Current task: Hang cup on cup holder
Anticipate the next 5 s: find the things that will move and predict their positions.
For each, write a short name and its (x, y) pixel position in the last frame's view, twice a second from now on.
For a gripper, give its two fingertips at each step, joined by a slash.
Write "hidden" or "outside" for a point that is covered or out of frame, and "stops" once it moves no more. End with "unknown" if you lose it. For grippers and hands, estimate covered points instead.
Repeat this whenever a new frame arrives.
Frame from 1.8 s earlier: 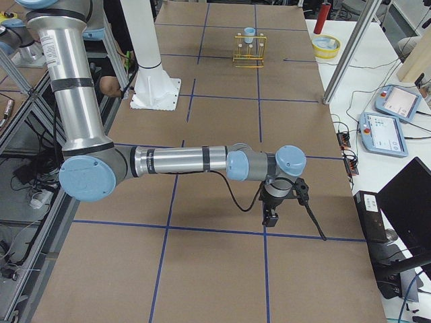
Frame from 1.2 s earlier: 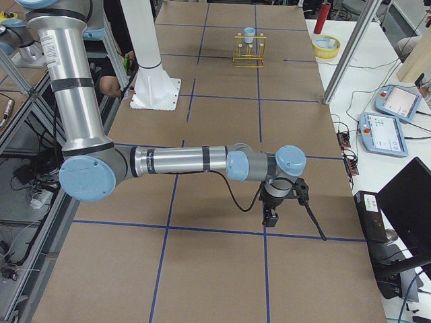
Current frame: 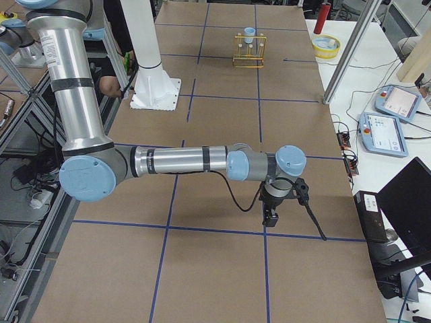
robot's left gripper: outside/(247, 2) (243, 8)/(245, 15) (239, 19)/(241, 25) (235, 30)/(238, 35) (235, 31)/(240, 36) (239, 27)/(244, 32) (241, 30)/(245, 36) (242, 31)/(246, 37) (244, 35)/(249, 40) stops

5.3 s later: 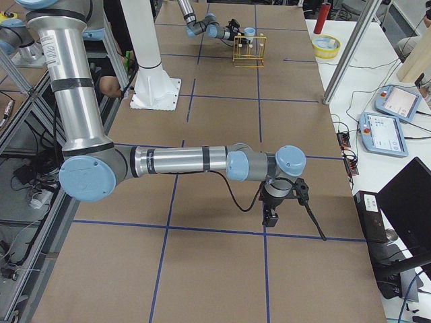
light blue cup: (249, 35) (249, 35) (250, 34) (251, 32) (252, 28) (252, 18) (252, 8) (252, 2) (251, 0) (249, 0) (246, 0)
robot's left gripper: (244, 37)/(249, 44) (245, 36)/(250, 43) (246, 36)/(251, 42) (248, 35)/(253, 40) (253, 29)/(257, 33) (253, 19)/(257, 22) (253, 9)/(256, 8) (253, 6)/outside (252, 5)/outside (251, 2)/outside (248, 1)/outside

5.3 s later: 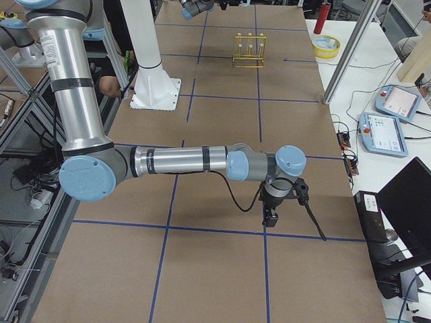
light blue cup: (244, 0) (243, 8) (241, 16) (240, 21) (240, 24) (240, 26) (240, 28) (240, 29) (240, 31) (240, 35) (240, 39)
robot's left gripper: (247, 3)/outside (245, 11)/(247, 3) (243, 21)/(244, 15) (242, 28)/(244, 22) (243, 30)/(243, 24) (243, 31)/(243, 25) (242, 33)/(243, 27) (242, 34)/(243, 27) (241, 34)/(242, 26) (241, 30)/(243, 22) (240, 25)/(243, 14)

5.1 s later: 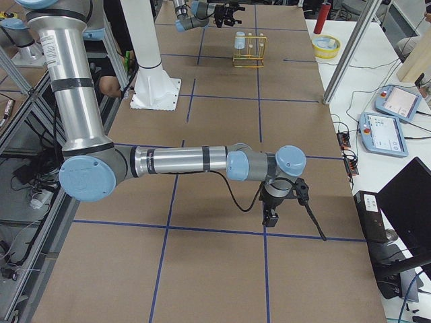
robot's left gripper: (241, 24)/(244, 12) (246, 16)/(250, 0) (245, 13)/outside (242, 12)/(249, 3) (245, 2)/outside outside outside outside/(241, 1) outside stops

